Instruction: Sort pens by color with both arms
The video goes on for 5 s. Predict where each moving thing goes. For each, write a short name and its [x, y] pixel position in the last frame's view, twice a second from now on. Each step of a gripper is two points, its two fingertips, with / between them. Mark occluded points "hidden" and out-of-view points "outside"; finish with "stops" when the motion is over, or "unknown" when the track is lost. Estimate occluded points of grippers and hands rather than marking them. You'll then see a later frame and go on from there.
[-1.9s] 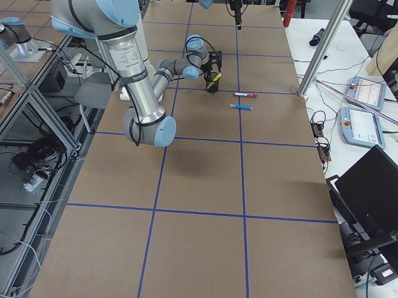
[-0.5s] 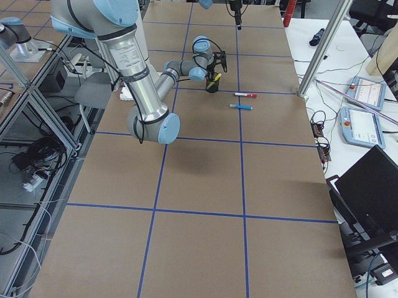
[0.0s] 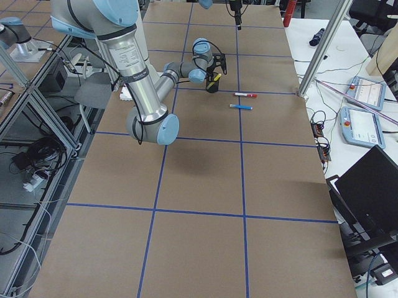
green highlighter pen: [212, 82] [212, 82] [212, 82] [212, 82] [212, 81] [214, 76] [216, 71] [223, 67] [237, 65] [248, 66] [251, 70]
robot's right gripper: [213, 75]/[213, 81] [211, 79]/[211, 79] [211, 75]/[211, 80] [210, 74]/[210, 83] [209, 76]/[210, 79] [210, 74]/[210, 77] [210, 65]/[210, 68] [218, 61]/[218, 64] [235, 59]/[234, 61] [246, 61]/[245, 63] [247, 67]/[246, 69]

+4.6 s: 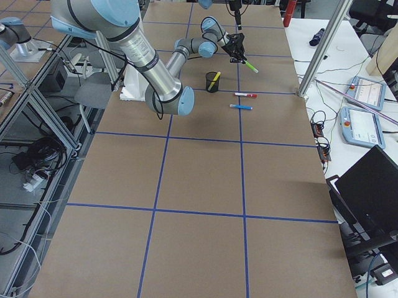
green highlighter pen: [251, 66] [251, 72] [251, 76] [251, 77] [251, 77] [249, 79] [246, 82] [243, 85] stops
robot's left gripper: [239, 25]/[240, 30] [239, 25]/[240, 30] [239, 25]/[240, 30] [239, 25]/[240, 30] [239, 25]/[240, 30] [239, 25]/[240, 30] [239, 25]/[240, 30] [239, 25]/[240, 30] [239, 25]/[240, 30] [238, 26]/[240, 31] [230, 35]/[233, 39]
robot's right gripper: [246, 63]/[245, 65] [246, 69]/[246, 71] [245, 72]/[244, 74] [245, 72]/[245, 74] [245, 72]/[244, 74] [244, 73]/[244, 75] [244, 73]/[243, 75] [243, 71]/[243, 74] [238, 55]/[238, 61] [236, 53]/[235, 62] [236, 63]/[235, 76]

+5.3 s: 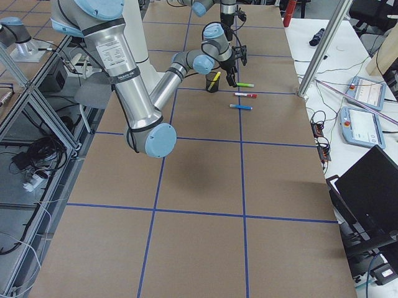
robot's left gripper: [224, 42]/[227, 47] [222, 56]/[227, 63] [220, 60]/[223, 67] [221, 64]/[224, 70] [217, 68]/[220, 74] [217, 70]/[220, 75] [218, 72]/[220, 76] [217, 72]/[219, 77] [217, 74]/[218, 76] [218, 73]/[219, 74] [221, 57]/[222, 58]
robot's right gripper: [236, 73]/[236, 86] [235, 82]/[235, 95] [234, 87]/[234, 100] stops

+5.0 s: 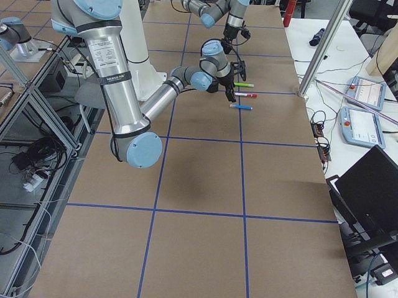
yellow highlighter pen: hidden [230, 48] [243, 48] [256, 48] [256, 56] [256, 63] [255, 65] [255, 67] [253, 71] [250, 76] [247, 82]
robot's left gripper: [221, 55]/[222, 56] [235, 38]/[236, 38] [249, 38]/[250, 39] [252, 42]/[252, 43] [252, 51]/[253, 52] [249, 60]/[250, 61] [249, 67]/[249, 68] [251, 64]/[251, 65] [249, 64]/[249, 65] [248, 64]/[248, 66] [245, 61]/[246, 67]
robot's right gripper: [234, 88]/[234, 101] [234, 88]/[234, 101] [233, 90]/[233, 104] [232, 96]/[232, 109] [231, 99]/[231, 113] stops

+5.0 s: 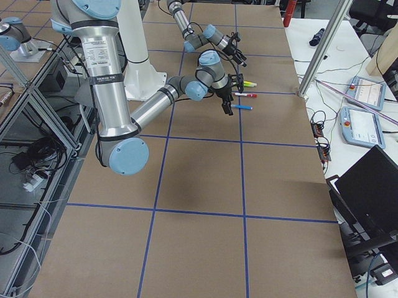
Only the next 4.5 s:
robot's left gripper: [245, 61]/[245, 67] [244, 58]/[244, 64] [249, 41]/[248, 47] [247, 18]/[246, 26] [235, 11]/[234, 16] [231, 6]/[230, 10] [230, 5]/[230, 10] [229, 5]/[230, 10] [229, 1]/[230, 6] outside/[229, 4]
robot's right gripper: [232, 102]/[231, 115] [233, 101]/[233, 115] [240, 105]/[240, 118] [249, 121]/[252, 136] [252, 145]/[255, 163] [248, 156]/[252, 174] [247, 157]/[250, 176] [245, 160]/[248, 179] [245, 161]/[247, 180] [243, 162]/[245, 181]

